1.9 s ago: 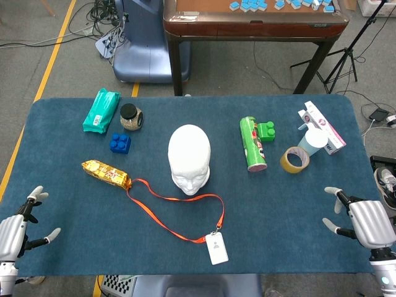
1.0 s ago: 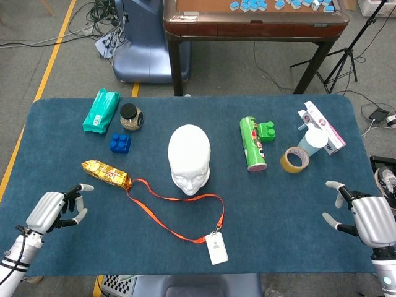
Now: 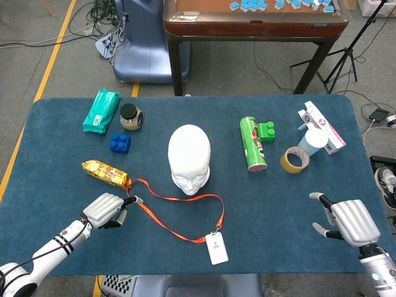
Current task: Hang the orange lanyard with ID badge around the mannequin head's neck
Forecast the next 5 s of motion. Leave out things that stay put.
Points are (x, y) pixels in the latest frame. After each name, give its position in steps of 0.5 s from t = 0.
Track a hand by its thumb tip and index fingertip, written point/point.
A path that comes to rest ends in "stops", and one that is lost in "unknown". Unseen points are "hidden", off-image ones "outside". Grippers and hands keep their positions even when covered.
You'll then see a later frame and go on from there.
orange lanyard with ID badge: (184, 222) (184, 222) (184, 222) (186, 222) (198, 223) (205, 223) stops
left robot hand: (125, 210)/(142, 202) (115, 214)/(133, 204) (108, 217)/(126, 206) (108, 219)/(126, 208) (110, 220)/(128, 210) (120, 214)/(137, 202) (135, 208)/(146, 196) (149, 205)/(154, 193) (154, 202)/(158, 190) (155, 198)/(157, 190) (155, 197)/(155, 192)
right robot hand: (314, 224)/(310, 196) (275, 221)/(263, 204) (245, 217)/(231, 206) (236, 214)/(224, 204) (257, 221)/(245, 209) (268, 234)/(252, 209) (269, 237)/(251, 201) (272, 233)/(256, 195) (274, 233)/(259, 195) (277, 233)/(262, 194) (279, 233)/(265, 194)

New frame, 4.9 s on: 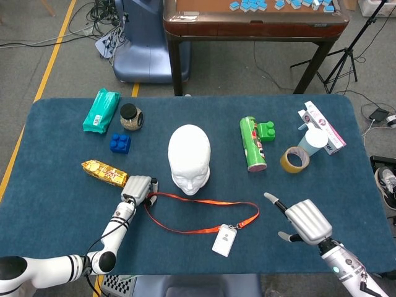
orange lanyard with ID badge: (205, 223) (205, 224) (204, 224) (204, 225) (204, 225) (204, 225) (204, 225) (203, 224) (203, 225) (200, 219) (195, 202)
left robot hand: (155, 197)/(155, 191) (153, 197)/(153, 193) (152, 201)/(151, 197) (152, 203)/(151, 198) (152, 203)/(151, 199) (152, 203)/(151, 199) (152, 203)/(151, 199) (152, 204)/(150, 199) (150, 205)/(149, 200) (144, 196)/(143, 192) (139, 177)/(138, 173)
right robot hand: (279, 233)/(265, 194) (281, 233)/(267, 194) (273, 229)/(260, 195) (252, 219)/(245, 198) (239, 212)/(236, 198) (234, 209)/(233, 198) (232, 206)/(232, 198) (230, 205)/(231, 199) (230, 204)/(231, 200) (239, 198)/(240, 193) (239, 184)/(242, 180)

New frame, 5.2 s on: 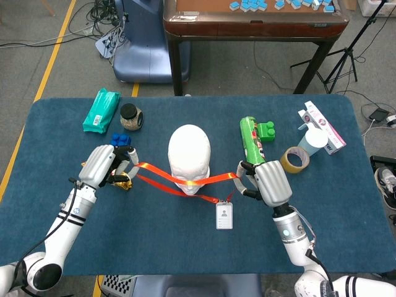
orange lanyard with ID badge: (193, 194) (189, 183) (190, 171) (192, 166) (193, 161) (192, 160) (200, 171) stops
left robot hand: (137, 168)/(136, 163) (134, 149)/(132, 145) (135, 140)/(133, 137) (141, 132)/(139, 128) (145, 126)/(140, 117) (146, 125)/(129, 91) (138, 111)/(115, 83) (109, 138)/(87, 101) (73, 176)/(51, 135) (53, 209)/(29, 167) (50, 218)/(28, 177)
right robot hand: (235, 179)/(238, 174) (230, 167)/(233, 163) (236, 156)/(239, 152) (237, 147)/(240, 144) (236, 143)/(242, 134) (231, 148)/(249, 108) (228, 152)/(244, 111) (249, 175)/(253, 137) (278, 200)/(274, 186) (281, 205)/(273, 195) (260, 200)/(252, 191)

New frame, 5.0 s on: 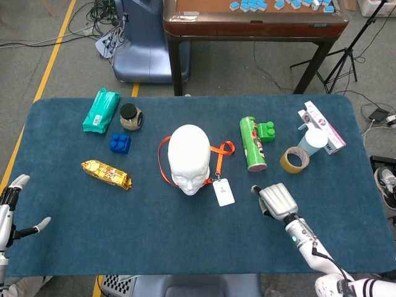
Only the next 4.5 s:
orange lanyard with ID badge: (200, 171) (200, 171) (200, 171) (197, 178) (196, 183) (196, 183) (194, 190) stops
left robot hand: (50, 218)/(28, 177) (47, 222)/(26, 180) (47, 225)/(28, 185) (51, 228)/(33, 187) (52, 229)/(36, 189) (51, 231)/(35, 190) stops
right robot hand: (260, 200)/(252, 191) (239, 191)/(231, 181) (225, 188)/(218, 178) (221, 205)/(213, 193) (220, 219)/(211, 207) (220, 208)/(211, 196) (217, 221)/(208, 210) (219, 224)/(209, 212) (273, 211)/(264, 192) (314, 207)/(306, 183)

